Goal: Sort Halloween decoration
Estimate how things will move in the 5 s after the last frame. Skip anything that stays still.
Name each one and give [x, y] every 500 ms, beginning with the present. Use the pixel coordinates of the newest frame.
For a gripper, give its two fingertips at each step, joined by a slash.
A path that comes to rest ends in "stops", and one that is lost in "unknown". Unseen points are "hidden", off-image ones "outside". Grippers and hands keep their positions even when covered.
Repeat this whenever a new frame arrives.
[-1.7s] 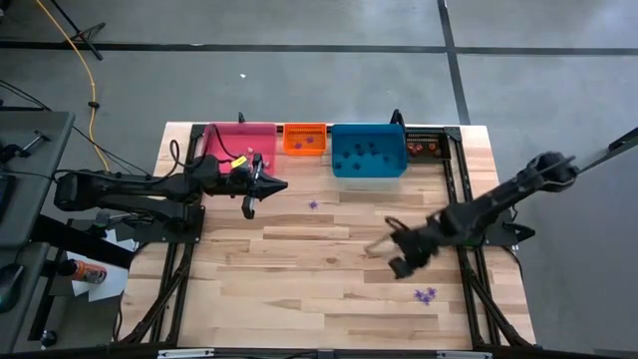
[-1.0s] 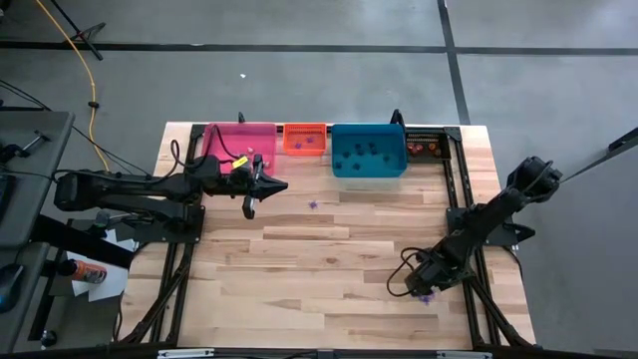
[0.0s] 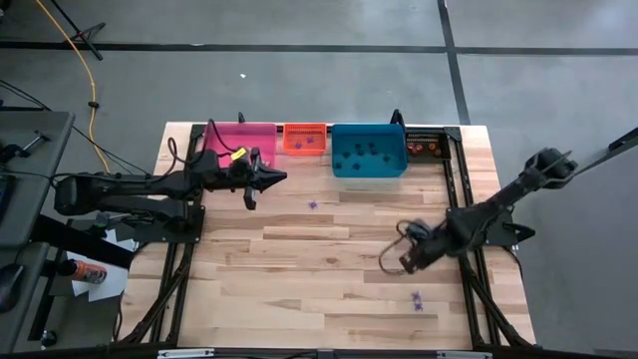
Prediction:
purple toy spider: hidden [336, 193] [331, 188] [327, 184] [313, 167] hidden hidden hidden hidden [308, 138] [308, 138]
robot's right gripper: [416, 259]/[416, 259] [363, 219]/[363, 219] [327, 188]/[327, 188] [326, 189]/[326, 189] [322, 187]/[322, 187] [307, 130]/[307, 130] [299, 131]/[299, 131] [301, 134]/[305, 134] [301, 141]/[310, 138] [324, 154]/[330, 144] [346, 192]/[348, 182]

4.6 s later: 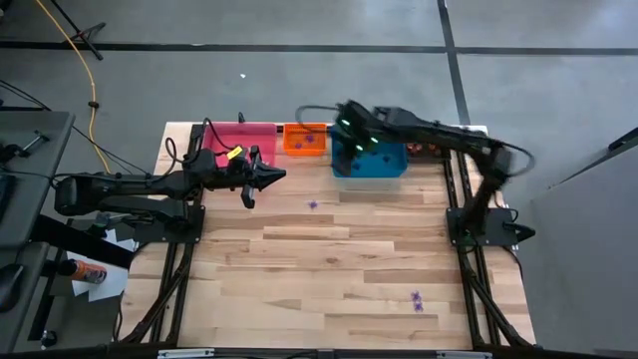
purple toy spider: [313, 204] [313, 204] [313, 204] [313, 204] hidden hidden hidden [287, 170] [279, 178] stops
robot's left gripper: [286, 174]/[286, 174] [287, 175]/[287, 175] [287, 175]/[287, 175] [306, 189]/[308, 195] [312, 194]/[315, 204] [312, 205]/[314, 210] [314, 195]/[314, 195] [287, 171]/[287, 171] [279, 180]/[279, 180] stops
robot's right gripper: [332, 162]/[337, 152] [347, 195]/[348, 184] [347, 199]/[348, 187] [346, 193]/[347, 181] stops

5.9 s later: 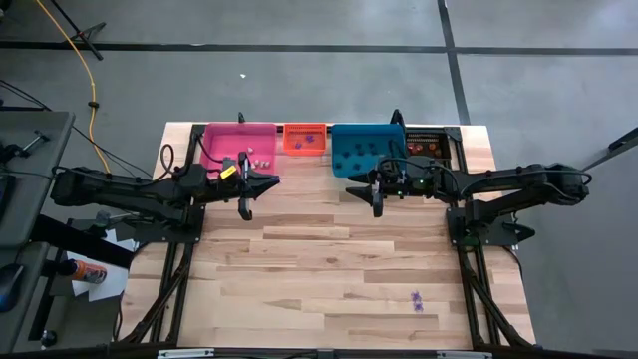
purple toy spider: [279, 178] [279, 178] [281, 170] hidden hidden hidden [303, 147] stops
robot's left gripper: [279, 180]/[279, 180] [279, 180]/[279, 180] [281, 171]/[281, 171] [297, 132]/[297, 132] [302, 142]/[302, 142] [300, 142]/[303, 144] [294, 121]/[302, 124] [288, 172]/[288, 173] [280, 179]/[280, 179] stops
robot's right gripper: [346, 190]/[348, 180] [346, 190]/[348, 180] [346, 190]/[348, 180] [346, 190]/[348, 180] [346, 189]/[348, 179] [346, 189]/[348, 179] [346, 189]/[348, 179] [346, 188]/[348, 178] [346, 191]/[347, 182] [406, 292]/[416, 287] [411, 297]/[424, 295]

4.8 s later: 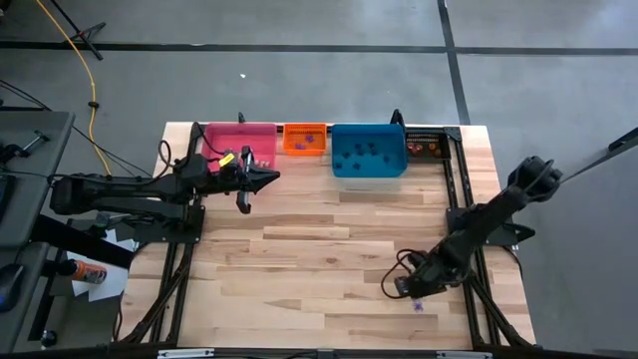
purple toy spider: [416, 296] hidden hidden [365, 219] [356, 194] [348, 175] [346, 175] hidden hidden hidden hidden
robot's right gripper: [413, 298]/[426, 296] [417, 294]/[424, 293] [410, 270]/[410, 270] [378, 227]/[378, 227] [349, 179]/[349, 179] [349, 174]/[349, 174] [334, 165]/[334, 165] [312, 130]/[312, 130] [306, 133]/[310, 132] [310, 154]/[315, 146] [350, 178]/[353, 172]

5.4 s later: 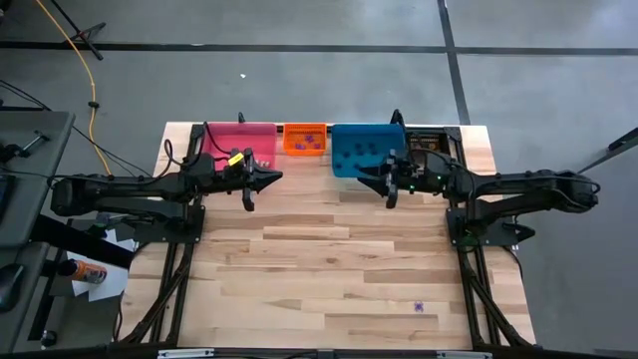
purple toy spider: [418, 306] [418, 306] [418, 306] [418, 306] [418, 305] hidden hidden hidden [329, 177] [319, 167] hidden
robot's right gripper: [358, 178]/[358, 170] [359, 206]/[359, 201] [419, 297]/[429, 297] [416, 310]/[426, 309] [421, 305]/[427, 304] [413, 291]/[413, 291] [362, 222]/[362, 222] [329, 179]/[329, 179] [328, 179]/[328, 179] [313, 158]/[313, 158] [308, 142]/[308, 142]

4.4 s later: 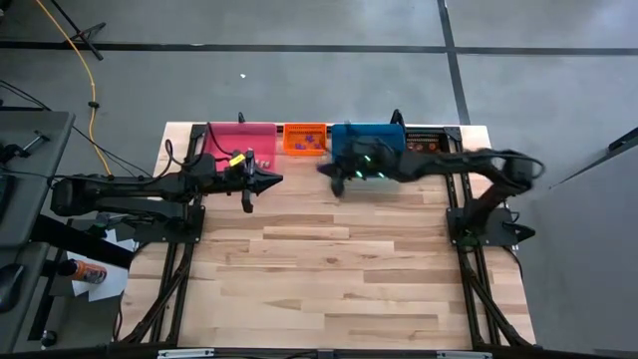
purple toy spider: [319, 167] hidden [304, 145] stops
robot's left gripper: [283, 179]/[283, 179] [283, 176]/[283, 176] [283, 176]/[283, 176] [283, 178]/[283, 178] [283, 178]/[283, 178] [283, 178]/[283, 178] [282, 181]/[282, 181] [259, 180]/[259, 180] [258, 200]/[258, 200] [260, 206]/[260, 206] [260, 208]/[260, 208]
robot's right gripper: [319, 172]/[319, 172] [306, 139]/[306, 139] [300, 141]/[308, 139] [330, 158]/[337, 150] [364, 176]/[366, 167] [365, 187]/[363, 176] [363, 185]/[363, 185] [363, 187]/[363, 187] [365, 190]/[365, 190] [383, 204]/[383, 204] [395, 200]/[395, 200]

